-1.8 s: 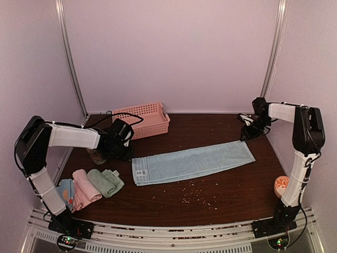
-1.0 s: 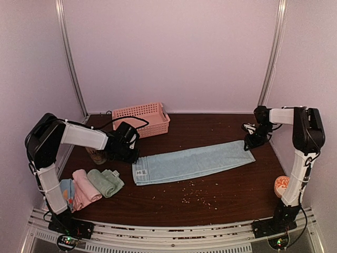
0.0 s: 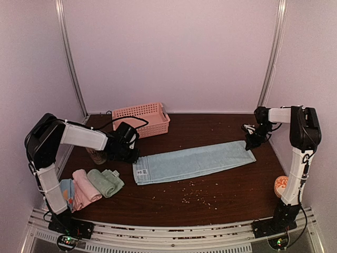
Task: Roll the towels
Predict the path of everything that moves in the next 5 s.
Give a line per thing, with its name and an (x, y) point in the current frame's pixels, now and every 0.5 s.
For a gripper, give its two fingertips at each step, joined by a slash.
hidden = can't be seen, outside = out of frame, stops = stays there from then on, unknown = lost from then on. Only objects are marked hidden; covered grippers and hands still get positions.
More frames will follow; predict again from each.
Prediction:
light blue towel: (192, 162) (206, 158) (202, 158) (196, 160) (192, 161) (190, 161) (186, 163) (184, 164) (182, 164) (181, 165) (179, 165)
robot's left gripper: (135, 159)/(135, 159) (134, 157)/(134, 157) (135, 161)/(135, 161) (136, 166)/(136, 166) (145, 170)/(145, 170) (149, 172)/(149, 172) stops
robot's right gripper: (247, 149)/(248, 149) (258, 134)/(258, 133) (238, 139)/(238, 139) (213, 144)/(213, 144) (194, 147)/(195, 147) (181, 151)/(181, 151) (168, 154)/(169, 154) (163, 162)/(163, 162) (158, 164)/(158, 164) (153, 165)/(154, 165) (152, 166)/(154, 166)

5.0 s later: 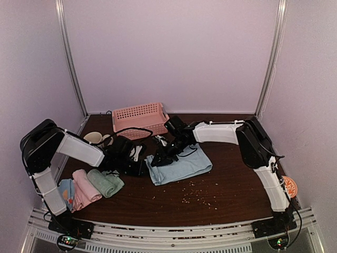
light blue towel: (180, 166) (177, 165) (177, 165) (177, 165) (180, 165) (184, 170) (184, 170) (184, 170) (184, 170) (183, 172) (183, 173)
robot's left gripper: (150, 173)/(150, 173) (141, 170)/(141, 170) (155, 152)/(155, 152) (157, 160)/(158, 160) (155, 166)/(155, 166) (157, 156)/(157, 156) (163, 164)/(163, 164) (161, 166)/(161, 166) (161, 167)/(161, 167) (163, 161)/(163, 161) (165, 154)/(165, 154)
robot's right gripper: (152, 166)/(153, 166) (154, 162)/(157, 163) (196, 113)/(206, 109) (193, 137)/(199, 135) (203, 160)/(208, 158) (217, 174)/(221, 170) (216, 179)/(217, 177) (218, 187)/(218, 184) (214, 185)/(214, 184) (203, 201)/(203, 199) (210, 177)/(211, 176)

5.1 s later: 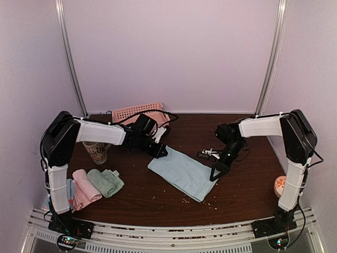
robot's left gripper: (167, 155)/(167, 155) (177, 155)/(177, 155) (177, 148)/(178, 148) (184, 169)/(184, 169) (190, 190)/(190, 190) (184, 187)/(184, 187) (181, 183)/(181, 185) (178, 160)/(180, 169) (178, 187)/(178, 194) (177, 190)/(177, 197) (178, 193)/(178, 194)
robot's right gripper: (211, 180)/(212, 179) (210, 194)/(211, 193) (205, 182)/(206, 180) (197, 167)/(197, 166) (197, 169)/(199, 170) (197, 169)/(199, 169) (196, 166)/(198, 166) (215, 133)/(219, 128) (214, 155)/(216, 151) (214, 156)/(216, 152) (215, 163)/(217, 159)

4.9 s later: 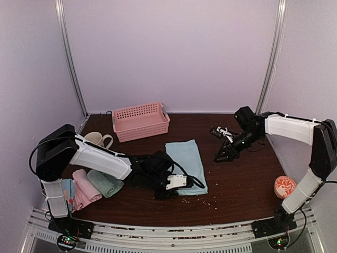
robot's left gripper: (177, 192)/(177, 195) (180, 196)/(180, 196) (180, 194)/(180, 194) (180, 195)/(180, 195) (180, 196)/(180, 196) (178, 195)/(178, 195) (177, 192)/(177, 192) (163, 184)/(165, 186) (185, 185)/(185, 193) (182, 190)/(182, 198) (185, 193)/(185, 193)
robot's right gripper: (214, 161)/(216, 157) (222, 182)/(221, 176) (207, 193)/(205, 184) (198, 199)/(196, 191) (200, 197)/(199, 190) (201, 193)/(201, 192) (202, 194)/(202, 194) (201, 193)/(201, 193) (201, 193)/(202, 193) (202, 193)/(202, 193) (202, 186)/(203, 186)

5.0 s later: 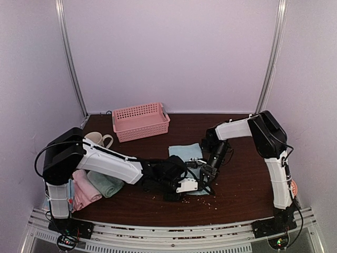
light blue towel: (187, 171) (189, 172) (188, 172) (188, 173) (188, 173) (189, 179) (189, 176) stops
robot's left gripper: (185, 192)/(184, 193) (186, 192)/(186, 193) (185, 193)/(185, 194) (185, 194)/(185, 194) (185, 194)/(185, 194) (170, 168)/(172, 171) (182, 179)/(183, 187) (187, 188)/(187, 194) (187, 189)/(186, 196) (188, 192)/(188, 193) (190, 193)/(190, 194)
robot's right gripper: (202, 188)/(203, 188) (210, 145)/(210, 144) (218, 171)/(216, 165) (196, 197)/(195, 188) (194, 193)/(194, 191) (196, 199)/(196, 198) (196, 192)/(196, 192) (195, 191)/(195, 191) (194, 189)/(194, 189) (195, 185)/(196, 184) (196, 170)/(197, 169)

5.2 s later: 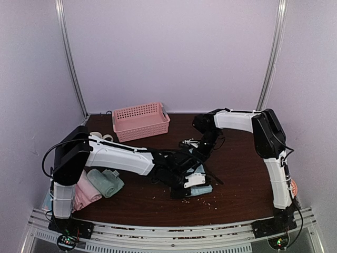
robot's left gripper: (189, 194)/(189, 195) (187, 191)/(187, 192) (188, 188)/(188, 188) (187, 188)/(187, 188) (187, 188)/(187, 189) (187, 189)/(187, 189) (185, 188)/(186, 189) (165, 165)/(168, 170) (186, 175)/(187, 185) (184, 181)/(184, 190) (184, 188)/(184, 190)
robot's right gripper: (194, 168)/(196, 166) (191, 147)/(194, 145) (220, 115)/(220, 106) (206, 183)/(204, 171) (200, 195)/(197, 186) (197, 190)/(195, 181) (195, 190)/(195, 186) (195, 190)/(194, 189) (194, 188)/(194, 188) (195, 189)/(195, 189) (193, 185)/(194, 184)

